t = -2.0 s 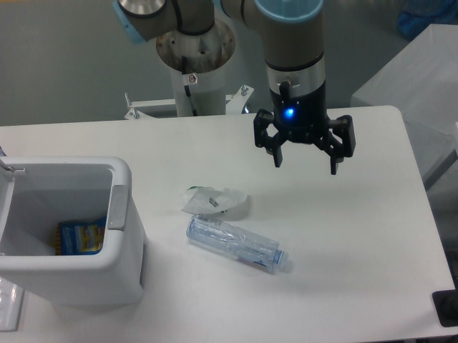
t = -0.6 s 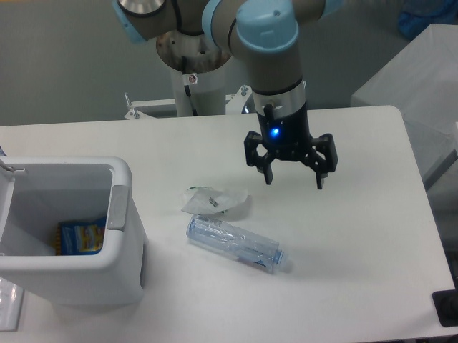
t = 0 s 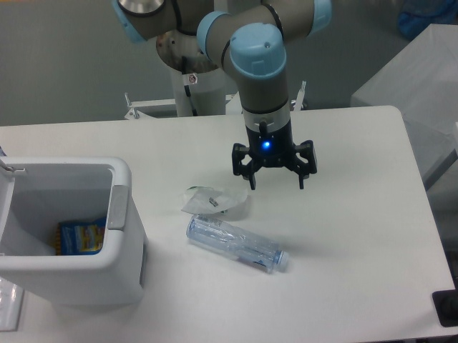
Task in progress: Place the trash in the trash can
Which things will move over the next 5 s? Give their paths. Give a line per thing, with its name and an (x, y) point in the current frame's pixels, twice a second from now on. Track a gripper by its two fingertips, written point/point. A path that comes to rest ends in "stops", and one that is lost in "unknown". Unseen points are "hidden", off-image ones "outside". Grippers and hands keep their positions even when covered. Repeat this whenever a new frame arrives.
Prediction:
gripper: (299, 186)/(255, 186) (310, 195)/(271, 215) (320, 231)/(297, 262) (311, 236)/(291, 267) (304, 246)/(285, 277) (296, 254)/(280, 277) (294, 258)/(282, 275) (292, 259)/(283, 273) (291, 263)/(284, 273) (315, 278)/(307, 290) (327, 262)/(312, 274)

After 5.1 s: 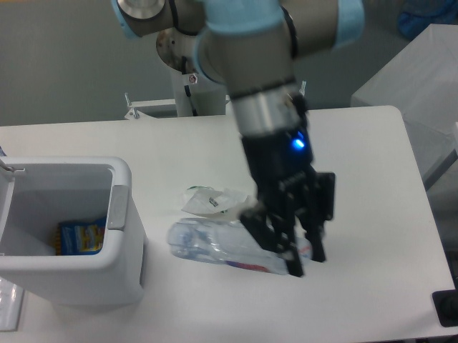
clear plastic bottle: (238, 247) (161, 225) (91, 210) (52, 219) (61, 234) (72, 239) (76, 241) stops
gripper: (319, 261)/(302, 272) (220, 242)/(194, 250) (119, 229)/(88, 233) (64, 243)/(33, 244) (67, 238)/(15, 238) (138, 221)/(67, 230) (244, 211)/(191, 229) (261, 196)/(214, 204) (253, 195)/(218, 183) (250, 206)/(226, 182) (235, 212)/(217, 188)

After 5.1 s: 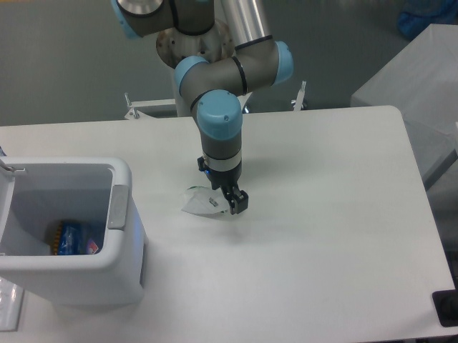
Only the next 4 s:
white plastic wrapper: (213, 202) (198, 210) (206, 229) (214, 247) (223, 257) (139, 232) (44, 204) (60, 220) (67, 225)
gripper: (234, 212)/(217, 189) (226, 204)/(226, 204) (234, 207)/(234, 207) (242, 230)/(242, 230) (261, 234)/(261, 234) (164, 204)/(164, 204) (92, 196)/(92, 196) (77, 202)/(76, 200) (92, 207)/(60, 178)

